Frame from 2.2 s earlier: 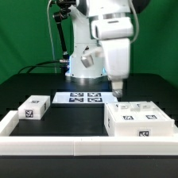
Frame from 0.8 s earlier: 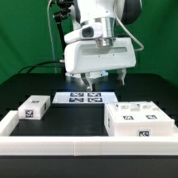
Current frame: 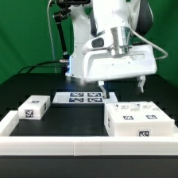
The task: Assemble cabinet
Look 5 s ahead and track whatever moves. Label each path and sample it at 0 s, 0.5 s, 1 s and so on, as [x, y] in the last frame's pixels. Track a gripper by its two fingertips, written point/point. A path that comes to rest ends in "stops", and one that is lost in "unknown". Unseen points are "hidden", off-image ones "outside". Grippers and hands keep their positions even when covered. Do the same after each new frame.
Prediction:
white cabinet body with doors: [138, 121] [138, 121] [138, 121] [138, 121] [138, 120] [137, 119] [133, 113] [132, 108] [133, 107] [136, 107] [140, 107]
gripper: [108, 97]/[137, 93] [110, 104]/[138, 99] [109, 112]/[137, 108] [114, 118]/[141, 113] [117, 121]/[136, 117] [124, 120]/[124, 120] [120, 108]/[120, 108] [117, 88]/[117, 88] [121, 81]/[121, 81] [127, 73]/[127, 73] [131, 75]/[131, 75]

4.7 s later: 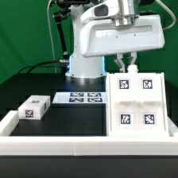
white cabinet body with doors: [137, 107] [143, 107] [143, 107] [144, 110] stops
gripper: [127, 73]/[127, 73] [138, 75]/[138, 75] [139, 76]/[139, 76] [137, 69]/[137, 69] [134, 69]/[143, 68] [106, 84]/[133, 79] [66, 84]/[96, 80] [60, 84]/[91, 81] [23, 85]/[54, 83] [22, 84]/[54, 83] [20, 91]/[50, 90]

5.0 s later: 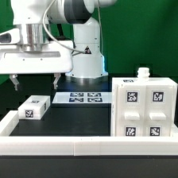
white rectangular cabinet top: [34, 107] [34, 107] [34, 107] [36, 105] [47, 92] [82, 68] [117, 55] [118, 55] [129, 52] [139, 48] [148, 56]
gripper: [20, 91]/[50, 90] [20, 101]/[49, 102] [20, 108]/[48, 108] [24, 108]/[44, 109] [35, 93]/[55, 94] [69, 68]/[91, 67] [104, 56]/[127, 57] [105, 55]/[129, 55] [124, 47]/[150, 46] [124, 49]/[150, 48] [133, 59]/[160, 58]

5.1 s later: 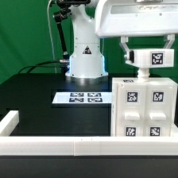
white rectangular cabinet top: [150, 58] [149, 61] [148, 67] [147, 68] [147, 68] [147, 68] [143, 68] [144, 68] [145, 67] stops
gripper: [133, 60]/[160, 59] [132, 63]/[158, 62] [131, 69]/[157, 68] [131, 70]/[157, 68] [131, 70]/[157, 68] [131, 70]/[158, 68] [132, 70]/[160, 68] [134, 70]/[158, 68] [138, 70]/[154, 69] [143, 70]/[149, 70] [146, 69]/[145, 70]

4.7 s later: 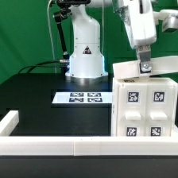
gripper: [144, 69]/[147, 70] [149, 68]/[144, 71] [152, 58]/[149, 58] [151, 56]/[154, 53] [144, 55]/[172, 46] [138, 57]/[176, 46] [136, 56]/[176, 48] [136, 56]/[171, 50] [141, 57]/[164, 53] [139, 66]/[158, 62] [140, 70]/[153, 67]

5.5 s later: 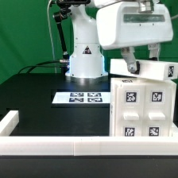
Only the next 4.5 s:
gripper: [137, 70]/[152, 67] [131, 71]/[155, 67] [129, 72]/[157, 67] [130, 72]/[157, 67] [133, 72]/[155, 67] [137, 72]/[150, 68] [141, 71]/[145, 69] [141, 68]/[145, 65] [142, 59]/[149, 52] [139, 56]/[165, 47]

